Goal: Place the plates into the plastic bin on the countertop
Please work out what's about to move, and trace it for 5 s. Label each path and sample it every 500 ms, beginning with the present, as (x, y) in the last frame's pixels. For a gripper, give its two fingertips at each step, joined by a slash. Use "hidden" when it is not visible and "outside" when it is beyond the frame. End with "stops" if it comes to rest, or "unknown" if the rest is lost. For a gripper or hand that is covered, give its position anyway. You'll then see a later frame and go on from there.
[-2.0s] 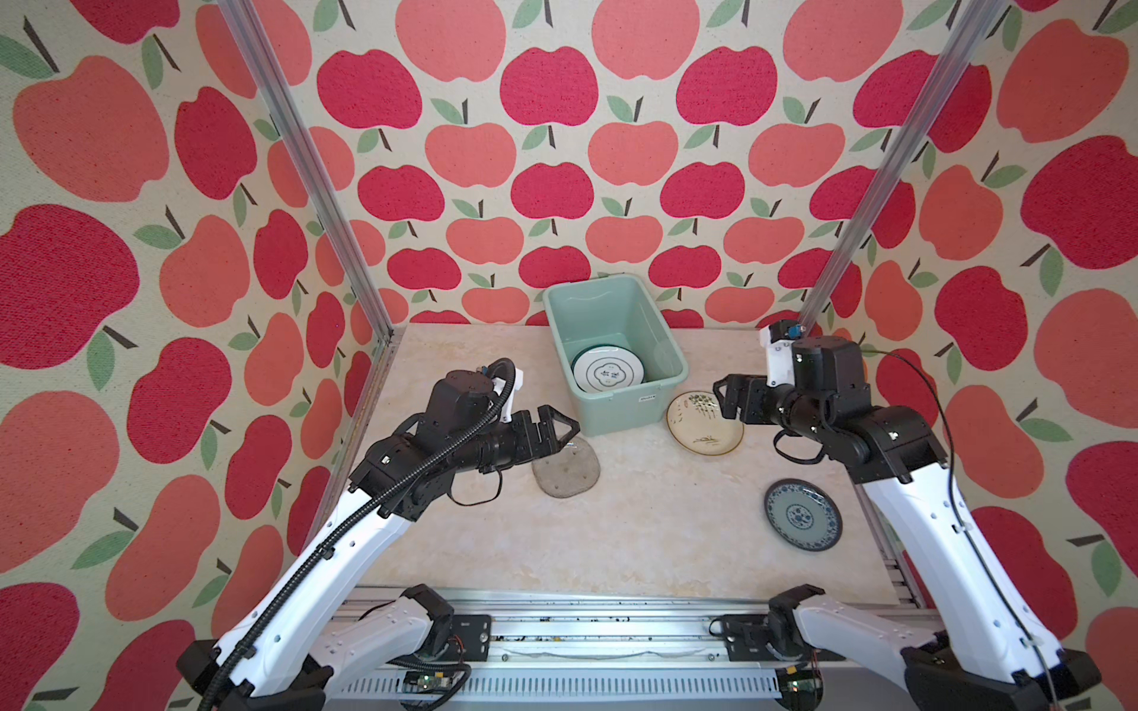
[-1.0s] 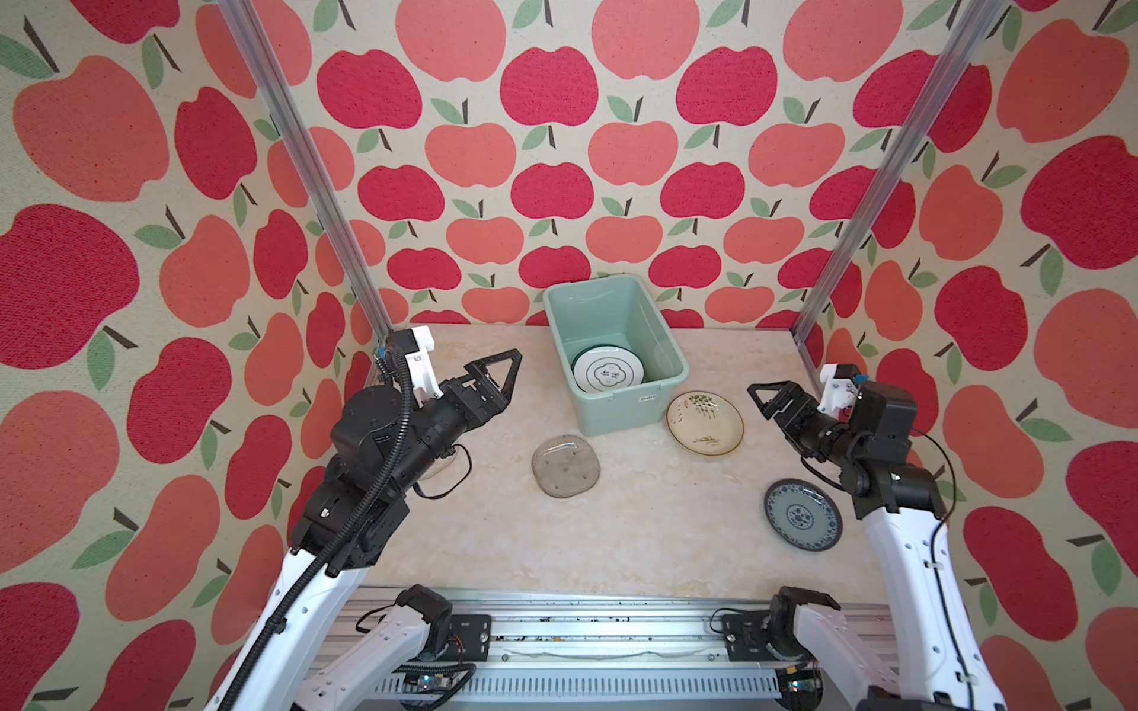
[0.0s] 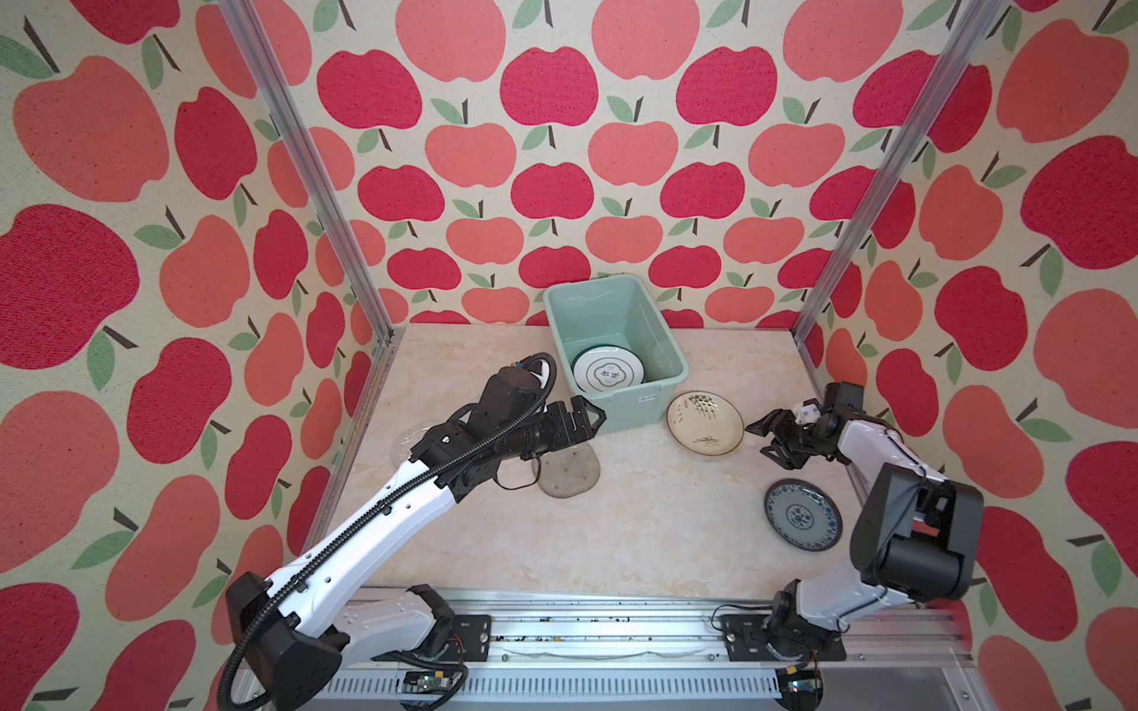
cream plate with leaf pattern: (706, 423) (691, 442) (676, 460) (661, 482) (657, 492) (660, 492) (660, 492) (655, 491) (654, 487) (657, 482) (674, 473)
left gripper: (596, 434)/(605, 414) (599, 443)/(607, 424) (602, 451)/(610, 435) (605, 466)/(613, 451) (608, 490)/(624, 473) (610, 513)/(636, 492) (616, 513)/(639, 496) (616, 512)/(637, 497) (615, 509)/(637, 496) (618, 505)/(641, 492) (632, 483)/(655, 471)
right gripper: (745, 428)/(761, 451) (729, 436)/(738, 461) (714, 443)/(716, 471) (696, 455)/(696, 484) (693, 464)/(692, 492) (697, 467)/(693, 491) (681, 481)/(699, 492) (672, 481)/(696, 488) (673, 480)/(691, 485) (679, 479)/(689, 482) (699, 471)/(707, 476)

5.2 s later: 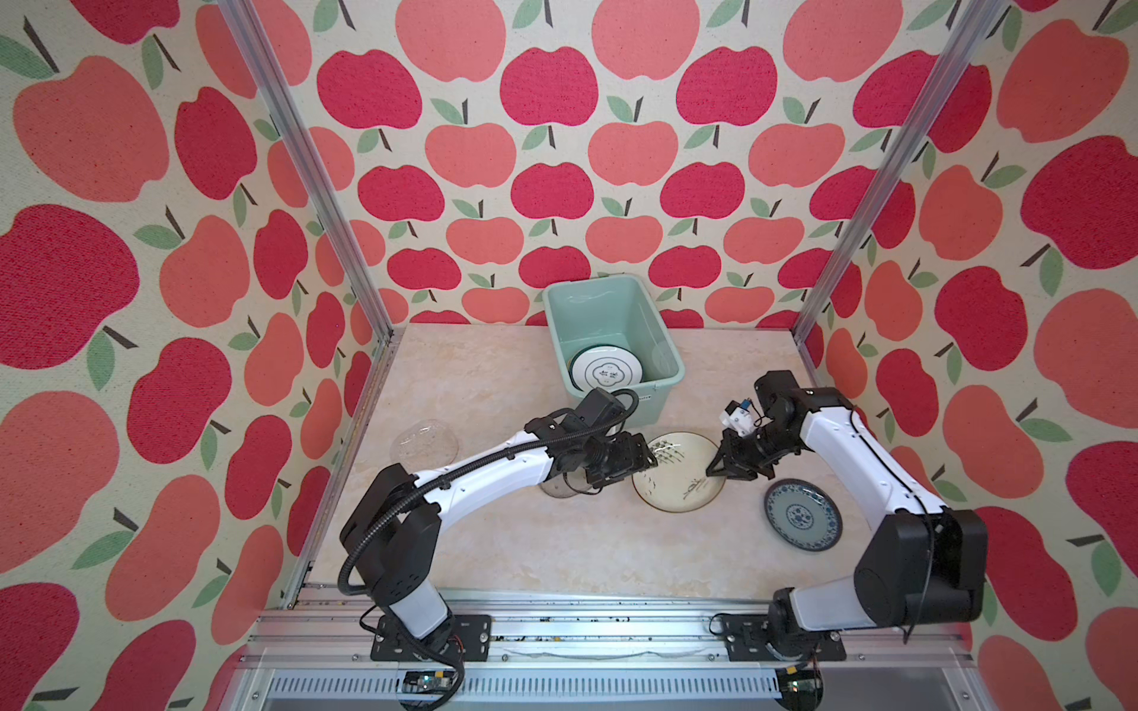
cream plate with leaf pattern: (679, 471) (693, 419) (657, 368) (625, 341) (603, 354) (601, 359) stops
left gripper: (635, 473)/(656, 462) (597, 439)/(605, 412) (553, 410)/(560, 386) (533, 390)/(540, 369) (540, 386)/(547, 367) (542, 382)/(550, 363) (545, 379)/(553, 363) (546, 379)/(553, 363) (546, 379)/(553, 363) (552, 386)/(559, 370) (590, 419)/(598, 401)
right gripper: (706, 469)/(713, 475) (722, 419)/(729, 425) (683, 368)/(689, 374) (651, 341)/(657, 346) (626, 353)/(631, 358) (621, 357)/(626, 362) (621, 359)/(626, 364) (619, 362)/(626, 367) (617, 363)/(627, 372) (623, 342)/(643, 354) (667, 353)/(691, 364)

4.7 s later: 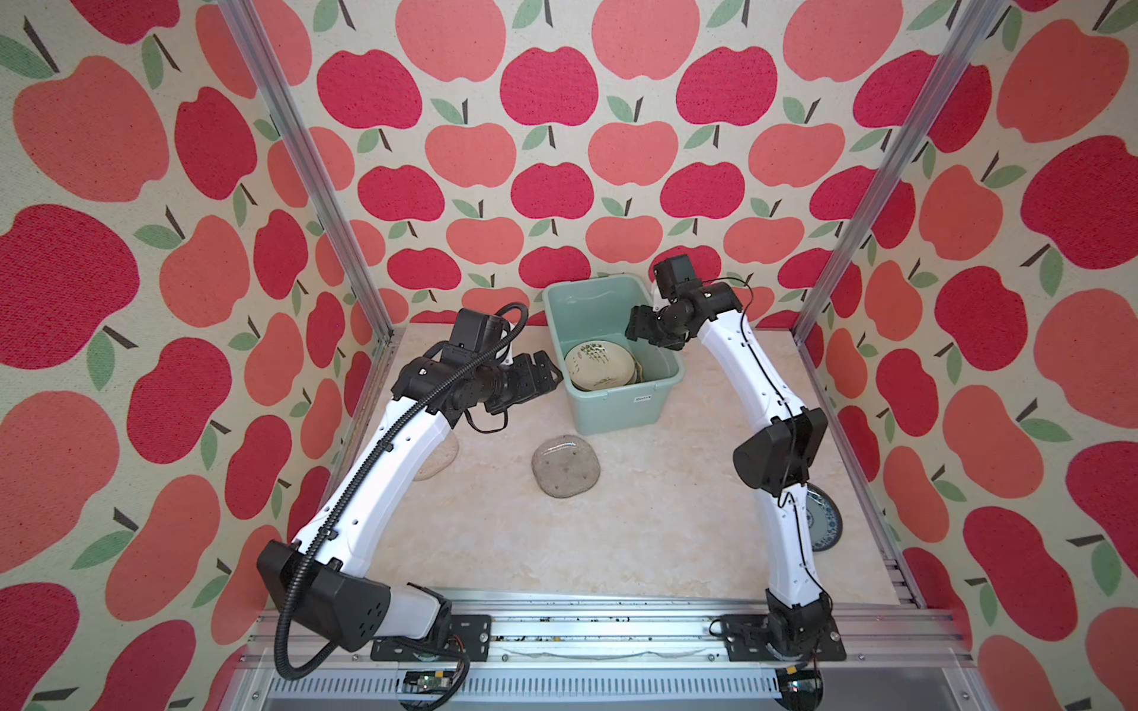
blue patterned plate: (802, 514) (802, 514) (802, 514) (802, 514) (802, 514) (796, 510) (766, 495) (704, 483) (677, 491) (661, 499) (659, 499)
left gripper: (555, 389)/(562, 373) (613, 439)/(622, 419) (669, 452)/(678, 427) (695, 464)/(705, 435) (699, 469)/(710, 436) (695, 466)/(706, 432) (678, 472)/(687, 439) (613, 477)/(618, 448) (597, 487)/(609, 464) (601, 502)/(622, 477) (603, 525)/(629, 493)
right gripper: (626, 332)/(651, 345) (695, 366)/(718, 377) (770, 447)/(800, 475) (800, 492)/(832, 524) (805, 506)/(835, 538) (799, 499)/(829, 531) (771, 485)/(800, 508) (704, 472)/(732, 477) (684, 480)/(709, 485) (676, 490)/(701, 497) (669, 495)/(696, 502)

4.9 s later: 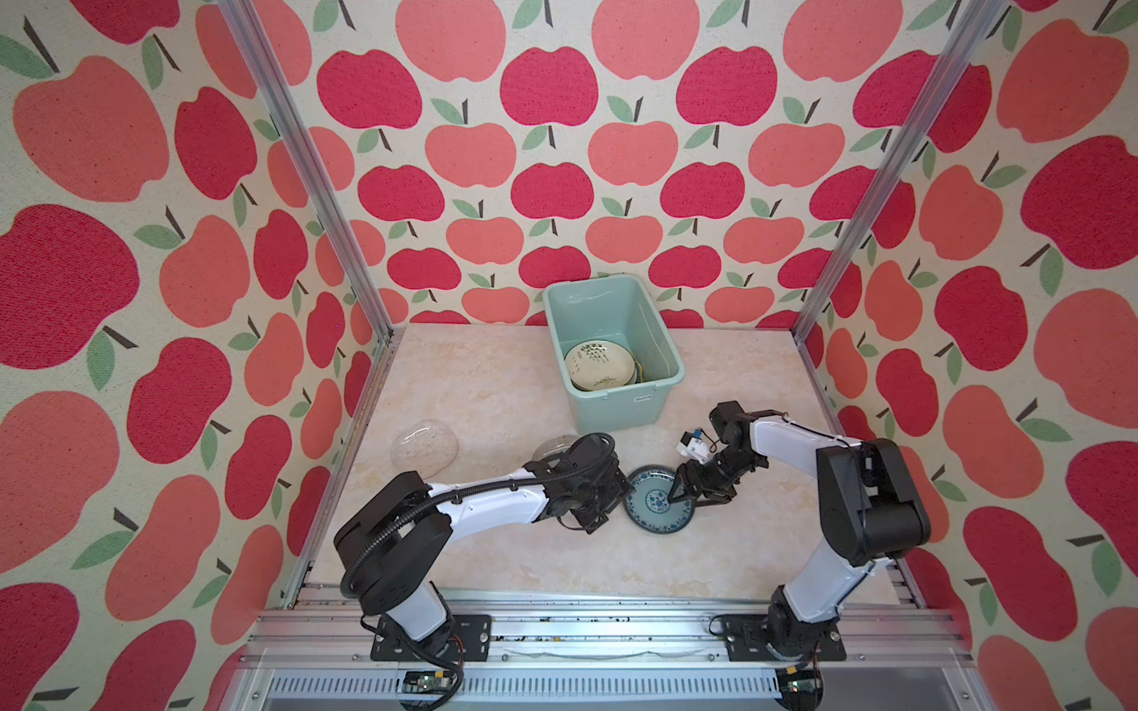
blue patterned plate: (660, 499) (656, 499) (654, 491) (664, 471) (691, 435) (687, 363) (645, 320) (608, 340) (602, 349) (601, 355) (601, 359)
left gripper: (601, 526)/(628, 492) (610, 523)/(633, 494) (614, 520)/(635, 494) (609, 500)/(626, 476) (589, 453)/(601, 432) (531, 416)/(538, 395) (491, 421)/(507, 400) (487, 451)/(516, 423) stops
right gripper: (670, 496)/(697, 503) (665, 489)/(692, 496) (667, 487)/(684, 491) (680, 471)/(690, 475) (709, 437)/(718, 442) (704, 368)/(712, 374) (659, 324)/(666, 331) (617, 338)/(624, 345) (609, 348)/(616, 355) (606, 353)/(614, 360) (606, 357)/(615, 364)

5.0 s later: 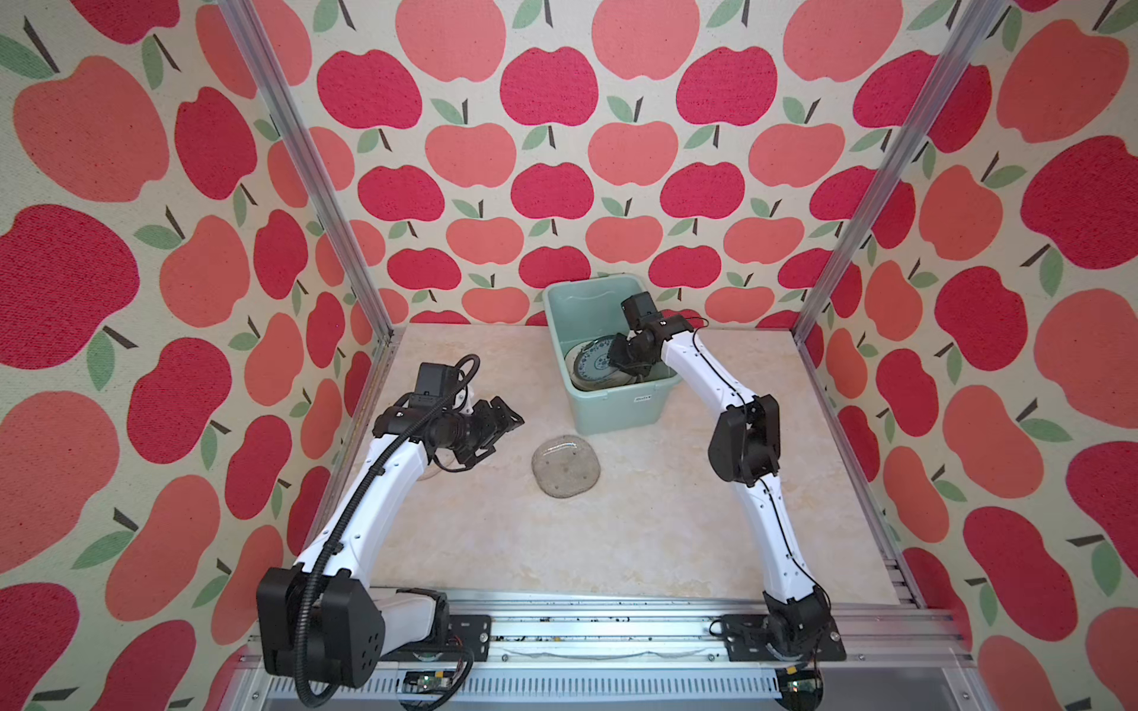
left gripper: (494, 450)/(523, 419) (497, 450)/(527, 421) (499, 449)/(529, 420) (499, 448)/(529, 419) (497, 447)/(527, 419) (495, 446)/(525, 418) (494, 446)/(525, 418) (494, 447)/(525, 419) (496, 462)/(528, 434) (504, 492)/(535, 466) (517, 506)/(540, 479)
right gripper: (606, 357)/(615, 364) (606, 359)/(615, 366) (603, 360)/(616, 370) (600, 362)/(618, 372) (598, 363)/(619, 373) (596, 364)/(620, 375) (593, 366)/(618, 377) (596, 355)/(623, 365) (607, 341)/(631, 353) (631, 360)/(649, 378) (636, 426)/(664, 445)

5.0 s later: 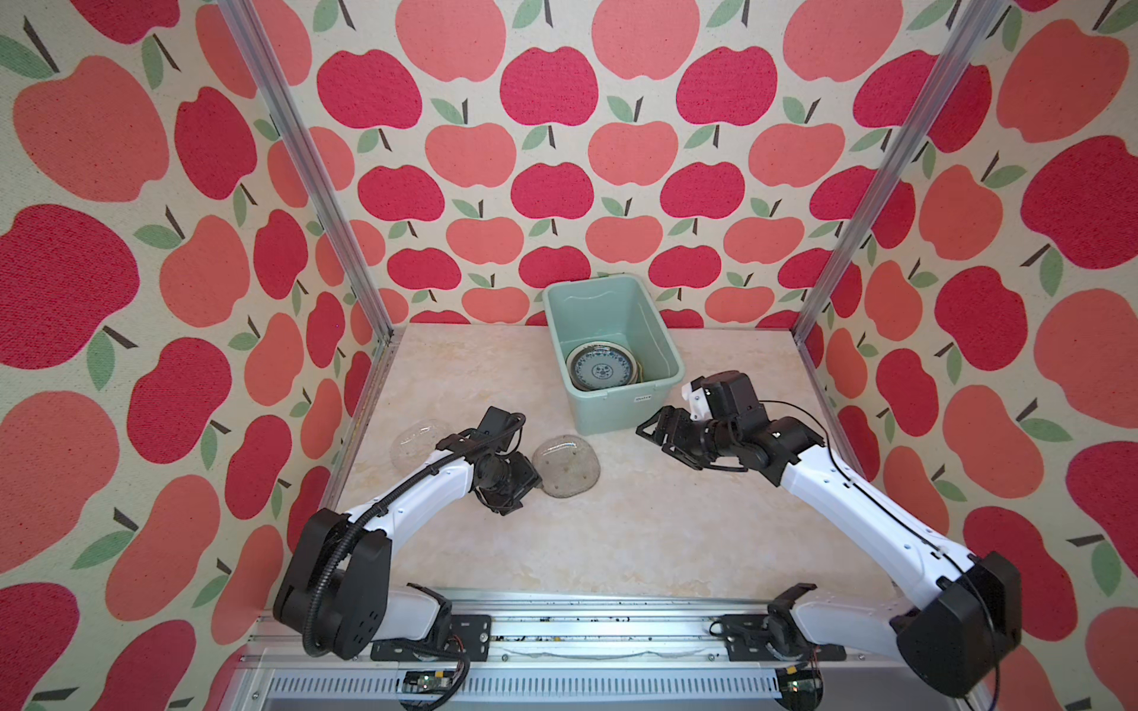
smoky grey glass plate: (565, 466) (565, 466) (565, 466) (564, 465) (564, 480) (571, 466) (581, 446) (591, 425) (607, 378) (619, 347) (608, 362)
left gripper: (517, 507)/(541, 480) (530, 501)/(546, 478) (537, 494)/(548, 476) (538, 488)/(545, 475) (532, 497)/(532, 486) (537, 484)/(535, 475) (547, 465)/(545, 456) (556, 446)/(556, 438) (543, 422)/(556, 400) (534, 396)/(541, 367) (532, 390)/(534, 366)
right gripper: (637, 430)/(665, 450) (633, 428)/(660, 448) (638, 428)/(663, 448) (638, 427)/(663, 447) (635, 410)/(663, 427) (631, 408)/(655, 422) (625, 416)/(642, 426) (619, 422)/(629, 429) (633, 377)/(641, 383) (643, 342)/(650, 347) (631, 351)/(638, 356)

